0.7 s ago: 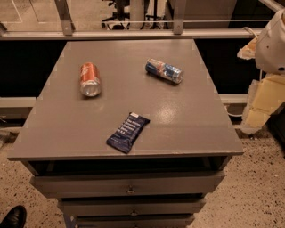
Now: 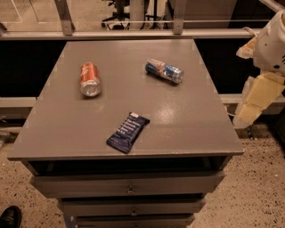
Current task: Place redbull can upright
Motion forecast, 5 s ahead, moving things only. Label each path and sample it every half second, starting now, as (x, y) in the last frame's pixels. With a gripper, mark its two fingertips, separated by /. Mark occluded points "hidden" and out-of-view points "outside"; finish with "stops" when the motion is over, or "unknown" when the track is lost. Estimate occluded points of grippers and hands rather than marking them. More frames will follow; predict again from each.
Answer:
blue and silver Red Bull can: (164, 71) (164, 71) (164, 71) (164, 71) (164, 71) (164, 71) (164, 71) (167, 67) (170, 61) (178, 56) (185, 56)
robot gripper with yellow fingers: (238, 125)/(239, 53) (211, 105)/(214, 55) (184, 86)/(189, 56) (161, 73)/(168, 57) (145, 73)/(153, 57) (144, 78)/(153, 60) (148, 80)/(157, 63) (153, 71)/(159, 59) (157, 63)/(162, 54) (165, 56)/(170, 46) (173, 54)/(178, 43)

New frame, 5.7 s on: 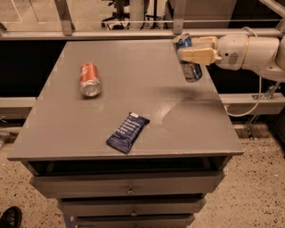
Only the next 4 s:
blue and silver Red Bull can: (188, 58) (185, 63) (183, 71) (183, 75) (185, 75) (187, 74) (189, 73) stops
robot gripper with yellow fingers: (179, 54)/(182, 43) (178, 61)/(183, 49) (177, 68)/(184, 57) (178, 72)/(185, 62) (180, 72)/(187, 63) (183, 76)/(192, 62) (186, 79)/(196, 61) (192, 85)/(204, 59) (204, 90)/(214, 53)

